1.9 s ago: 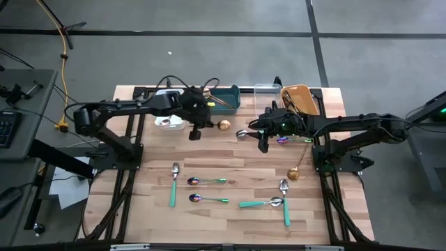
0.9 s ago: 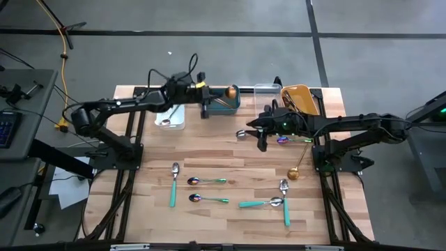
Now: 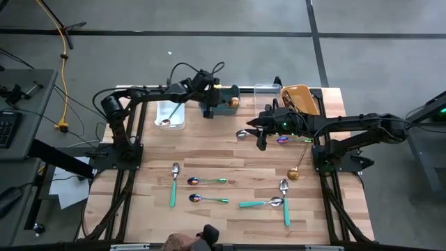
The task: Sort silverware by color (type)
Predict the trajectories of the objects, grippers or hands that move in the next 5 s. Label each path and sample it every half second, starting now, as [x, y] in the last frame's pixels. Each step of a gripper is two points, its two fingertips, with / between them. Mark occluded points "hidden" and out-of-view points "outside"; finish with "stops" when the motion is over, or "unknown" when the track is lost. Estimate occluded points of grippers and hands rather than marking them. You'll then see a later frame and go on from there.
robot's left gripper: [224, 102]/[224, 102] [221, 101]/[220, 104] [221, 95]/[221, 100] [220, 116]/[219, 121] [213, 112]/[213, 117] [212, 110]/[213, 115] [206, 111]/[206, 116] [206, 112]/[206, 117] [206, 110]/[206, 115] [205, 106]/[206, 112] [205, 105]/[206, 111]

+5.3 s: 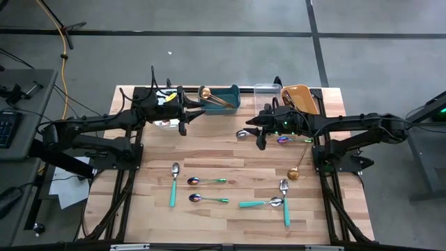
robot's left gripper: [205, 105]/[206, 111] [205, 106]/[206, 111] [205, 104]/[206, 110] [205, 103]/[206, 108] [205, 104]/[206, 108] [205, 104]/[206, 108] [205, 104]/[206, 109] [205, 113]/[205, 118] [205, 119]/[205, 125] [205, 119]/[206, 124] [199, 138]/[198, 143]

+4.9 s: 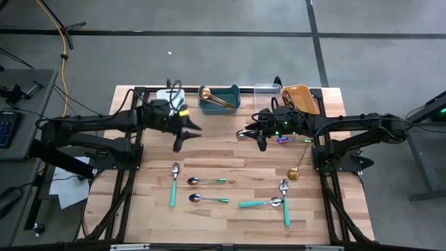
teal-handled spoon: [174, 184] [174, 184] [174, 184] [174, 184] [174, 184] [174, 184] [176, 180] [186, 160] [197, 140] [212, 123] [222, 122]
robot's left gripper: [202, 130]/[201, 136] [190, 157]/[188, 162] [169, 165]/[171, 169] [164, 172]/[169, 174] [171, 180]/[176, 180] [171, 177]/[176, 177] [172, 180]/[176, 181] [172, 172]/[173, 172] [180, 141]/[181, 141] [214, 113]/[214, 114] [225, 120]/[225, 120]

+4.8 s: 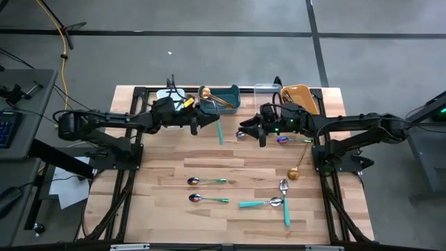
teal-handled spoon: [217, 122] [229, 122] [230, 122] [233, 121] [239, 118] [248, 110] [259, 98] [270, 86] [268, 93] [266, 100] [266, 104]
robot's left gripper: [220, 118]/[220, 118] [231, 119]/[231, 119] [232, 119]/[232, 120] [233, 119]/[233, 119] [231, 115]/[231, 119] [209, 110]/[209, 115] stops
robot's right gripper: [239, 129]/[239, 125] [232, 132]/[233, 123] [230, 131]/[233, 121] [227, 134]/[228, 128] [230, 133]/[230, 132] [262, 122]/[263, 120] [280, 113]/[281, 111] [269, 100]/[271, 99] [269, 107]/[271, 106] [269, 111]/[271, 109] [269, 111]/[270, 110]

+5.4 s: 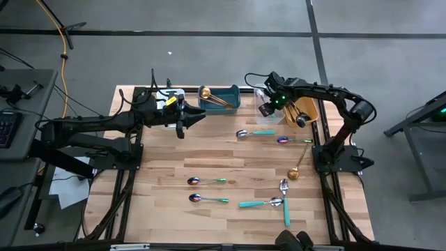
teal-handled spoon: [261, 203] [261, 203] [261, 203] [261, 203] [261, 203] [261, 203] [261, 203] [261, 203] [266, 185] [266, 162] [256, 134]
robot's right gripper: [267, 112]/[272, 109] [268, 103]/[273, 99] [264, 116]/[266, 110] [262, 123]/[263, 117] [266, 183]/[264, 175] [269, 202]/[266, 193] [266, 204]/[264, 196] [266, 204]/[265, 198] [269, 200]/[269, 199] [277, 164]/[277, 163] [252, 129]/[252, 129]

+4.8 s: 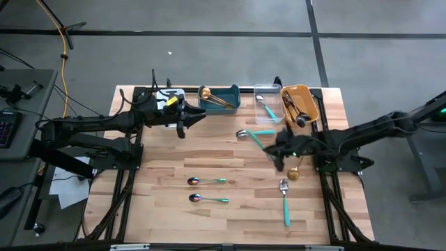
teal-handled spoon: [261, 146] [251, 119] [248, 116] [266, 88] [268, 98] [268, 102] stops
robot's right gripper: [263, 150]/[263, 150] [249, 122]/[249, 122] [248, 121]/[248, 121] [271, 94]/[271, 94] [271, 105]/[271, 105] [271, 105]/[271, 105] [270, 106]/[270, 106] [270, 106]/[270, 106] [270, 106]/[270, 106] [268, 107]/[271, 105] [265, 109]/[267, 105]

